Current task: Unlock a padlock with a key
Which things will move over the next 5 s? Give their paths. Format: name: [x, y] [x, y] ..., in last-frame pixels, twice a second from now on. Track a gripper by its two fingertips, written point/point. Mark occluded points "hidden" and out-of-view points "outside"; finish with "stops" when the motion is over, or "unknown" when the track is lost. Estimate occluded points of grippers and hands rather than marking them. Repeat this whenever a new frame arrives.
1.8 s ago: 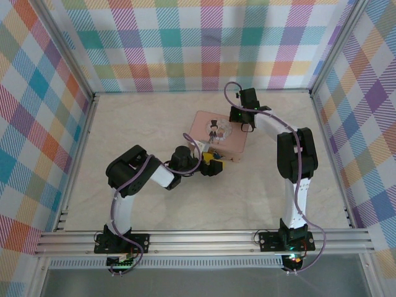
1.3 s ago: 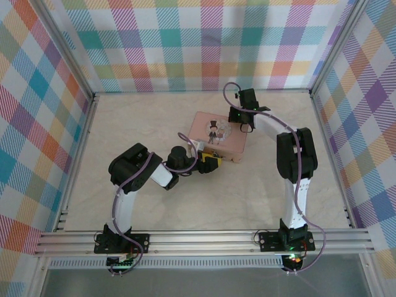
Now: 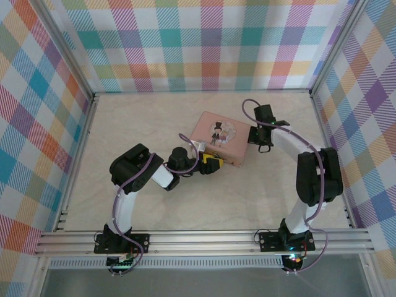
pink tin box: [221, 138] [213, 135] [209, 135] [206, 135] [205, 135] [204, 134] [201, 133] [200, 132] [198, 130] [195, 129] [194, 127]
small padlock: [216, 157] [211, 154] [208, 153] [204, 153] [203, 153] [201, 152] [198, 150] [196, 149] [194, 148] [192, 147] [190, 145]
small key: [215, 158] [211, 157] [207, 156] [205, 155] hidden hidden hidden hidden hidden hidden hidden
robot's left gripper: [216, 154]/[224, 159] [212, 153]/[219, 157] [208, 154]/[215, 157] [209, 153]/[214, 155] [207, 153]/[210, 154] [206, 153]/[208, 154] [201, 150]/[205, 150] [201, 149]/[204, 149] [198, 150]/[199, 150] [195, 150]/[198, 150] [190, 146]/[194, 145]
robot's right gripper: [257, 137]/[257, 137] [246, 132]/[247, 132] [241, 130]/[242, 130] [239, 131]/[239, 131] [238, 131]/[238, 131] [237, 130]/[237, 130] [233, 130]/[233, 130] [232, 130]/[233, 130] [228, 125]/[228, 125] [226, 125]/[227, 125] [225, 128]/[225, 128]

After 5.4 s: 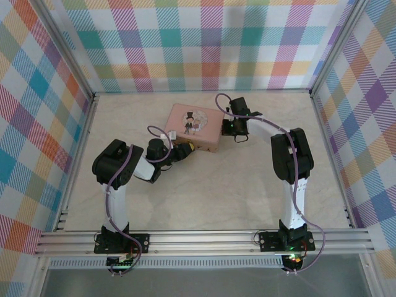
pink tin box: [194, 127] [192, 126] [192, 126] [191, 127] [190, 127] [199, 129] [209, 132] [217, 133] [218, 133] stops
small padlock: [189, 145] [187, 143] [187, 144] [186, 144] [186, 145] [194, 147] [203, 149] [211, 150] [212, 148] [214, 146] [215, 144]
robot's left gripper: [190, 144]/[193, 143] [192, 143]/[195, 142] [190, 144]/[192, 143] [189, 144]/[190, 144] [190, 147]/[191, 147] [197, 146]/[197, 146] [210, 152]/[210, 151] [214, 152]/[215, 151] [216, 146]/[216, 146] stops
robot's right gripper: [225, 128]/[225, 128] [223, 129]/[224, 129] [223, 129]/[223, 129] [223, 129]/[223, 129] [222, 118]/[222, 118] [223, 114]/[223, 114] [242, 123]/[243, 123] [245, 132]/[245, 132] [233, 140]/[233, 140] [230, 144]/[230, 144] [220, 153]/[221, 153]

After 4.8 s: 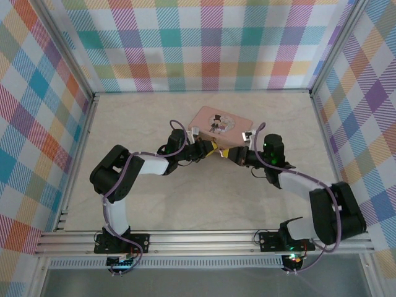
small key: [220, 152] [218, 154] [218, 153] [218, 161] [224, 154] [224, 150] [222, 148] [220, 152] [217, 158] [215, 161] [220, 154]
robot's right gripper: [223, 151]/[224, 151] [220, 152]/[220, 152] [221, 152]/[222, 152] [219, 160]/[219, 160] [230, 151]/[230, 151] [227, 149]/[227, 149] [225, 148]/[225, 148] [222, 151]/[222, 151] [217, 160]/[217, 160] [216, 158]/[216, 158] [223, 152]/[223, 152]

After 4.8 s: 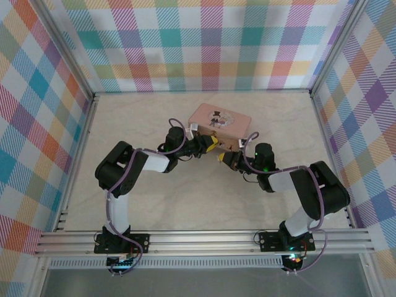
pink tin box: [219, 127] [222, 130] [222, 129] [223, 131] [225, 133] stops
small padlock: [215, 139] [216, 143] [215, 144] [214, 146] [214, 149] stops
small key: [218, 158] [222, 148] [220, 148] [218, 148] [216, 147] [215, 147] [215, 146] [215, 146] [215, 145] [216, 141] [218, 138]
robot's left gripper: [218, 140]/[218, 139] [219, 143]/[219, 142] [218, 144]/[219, 144] [218, 152]/[219, 151] [206, 160]/[209, 158] [202, 137]/[206, 136] [208, 140]/[210, 140] [214, 140]/[215, 140] [216, 141]/[216, 141] [215, 133]/[215, 133] [218, 133]/[218, 133]
robot's right gripper: [220, 154]/[220, 154] [223, 147]/[224, 147] [221, 147]/[222, 147] [221, 152]/[221, 153] [221, 153]/[221, 153] [217, 145]/[217, 145] [217, 144]/[217, 143] [216, 144]/[216, 144] [216, 144]/[216, 144] [219, 141]/[221, 140] [220, 135]/[222, 134]

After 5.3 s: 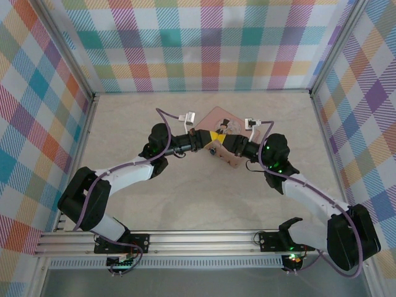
small padlock: [213, 152] [213, 152] [213, 152] [213, 152] [213, 152] [215, 152] [220, 153] [221, 154] [221, 154] [222, 153] [225, 153]
small key: [218, 137] [217, 136] hidden hidden hidden [210, 152] [215, 154] [216, 156] [217, 156] [220, 154] [223, 154]
robot's left gripper: [218, 132]/[218, 132] [217, 130]/[217, 130] [214, 134]/[217, 133] [203, 152]/[216, 152] [206, 152]/[219, 156] [209, 149]/[222, 154] [215, 151]/[228, 158] [215, 152]/[228, 160] [216, 154]/[230, 161] [219, 149]/[233, 157] [225, 150]/[237, 158]
robot's right gripper: [219, 135]/[221, 135] [220, 135]/[220, 135] [227, 134]/[227, 134] [244, 112]/[244, 112] [236, 104]/[236, 104] [221, 107]/[221, 107] [216, 108]/[216, 108] [221, 107]/[221, 107] [250, 107]/[250, 107] [253, 114]/[253, 115] [247, 112]/[247, 112]

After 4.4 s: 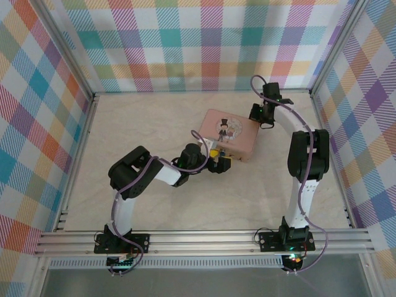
pink tin box: [229, 135] [230, 135] [231, 134] [231, 134] [231, 136] [230, 135] [229, 134] [229, 132] [225, 131] [220, 129] [219, 129]
small padlock: [222, 153] [225, 153] [227, 153] [229, 153] [232, 154] [228, 153] [227, 151] [225, 150] [222, 148] [216, 147] [214, 145]
small key: [220, 154] [222, 154] [225, 154] [227, 154] [233, 156] [226, 155] hidden hidden hidden hidden hidden
robot's left gripper: [219, 150]/[233, 158] [224, 149]/[237, 157] [227, 152]/[239, 159] [228, 151]/[242, 158] [237, 153]/[247, 159] [229, 153]/[240, 156] [228, 150]/[236, 152] [227, 150]/[236, 151] [226, 149]/[235, 151] [223, 147]/[231, 148] [217, 146]/[224, 146]
robot's right gripper: [254, 115]/[255, 115] [248, 112]/[248, 112] [240, 111]/[241, 111] [238, 110]/[239, 110] [234, 111]/[234, 111] [231, 116]/[231, 116] [230, 116]/[230, 116] [241, 118]/[242, 118] [258, 134]/[258, 134] [250, 134]/[250, 134] [249, 135]/[249, 135]

